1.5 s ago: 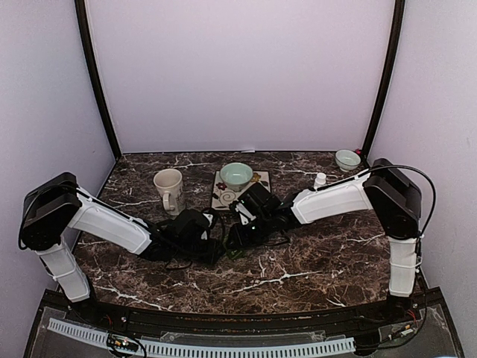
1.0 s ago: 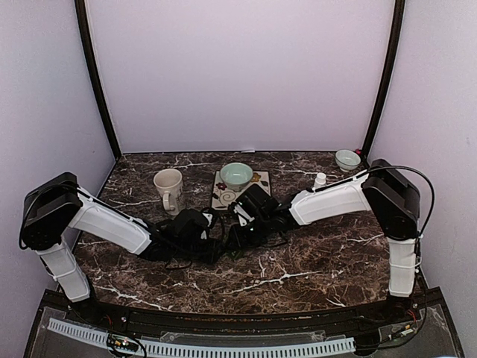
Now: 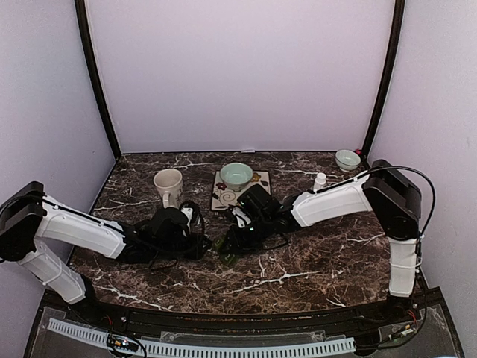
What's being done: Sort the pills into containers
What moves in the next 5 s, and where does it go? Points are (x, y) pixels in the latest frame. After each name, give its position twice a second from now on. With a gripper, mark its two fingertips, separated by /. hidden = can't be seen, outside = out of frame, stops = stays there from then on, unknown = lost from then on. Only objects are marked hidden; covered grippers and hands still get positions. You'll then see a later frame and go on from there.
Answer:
green pill organizer: (226, 251) (226, 252) (225, 252) (225, 252) (225, 252) (225, 252) (224, 251) (227, 249) (231, 245) (232, 241) (232, 238)
robot's left gripper: (202, 242)/(210, 243) (197, 241)/(206, 242) (196, 241)/(205, 242) (194, 245)/(202, 246) (194, 247)/(202, 249) (199, 245)/(206, 247) (202, 247)/(208, 249) (206, 244)/(212, 246) (211, 242)/(217, 243) (211, 237)/(218, 239) (211, 235)/(217, 236)
robot's right gripper: (221, 252)/(228, 253) (216, 253)/(226, 254) (225, 248)/(235, 248) (234, 243)/(245, 242) (241, 242)/(249, 241) (244, 258)/(246, 257) (240, 258)/(241, 258) (244, 253)/(245, 253) (248, 249)/(249, 248) (248, 244)/(249, 244) (248, 242)/(249, 242)

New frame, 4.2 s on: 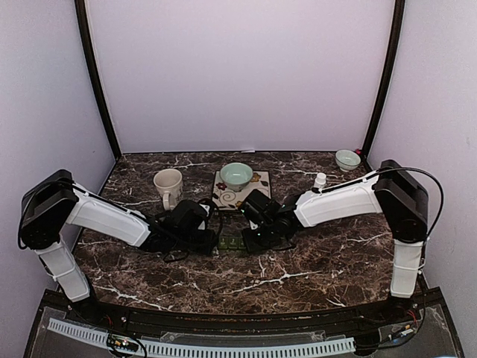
robot's left gripper: (212, 240)/(218, 241) (211, 236)/(217, 237) (211, 234)/(217, 235) (210, 233)/(217, 234) (209, 233)/(216, 235) (209, 233)/(216, 235) (208, 231)/(215, 232) (199, 217)/(207, 219) (158, 154)/(169, 155) (101, 125)/(112, 122) (99, 149)/(110, 147)
robot's right gripper: (249, 247)/(250, 247) (248, 243)/(249, 242) (248, 241)/(249, 241) (247, 241)/(250, 240) (247, 241)/(251, 240) (247, 240)/(251, 239) (248, 239)/(252, 238) (256, 236)/(260, 235) (268, 192)/(277, 190) (310, 132)/(328, 132) (371, 146)/(394, 151)

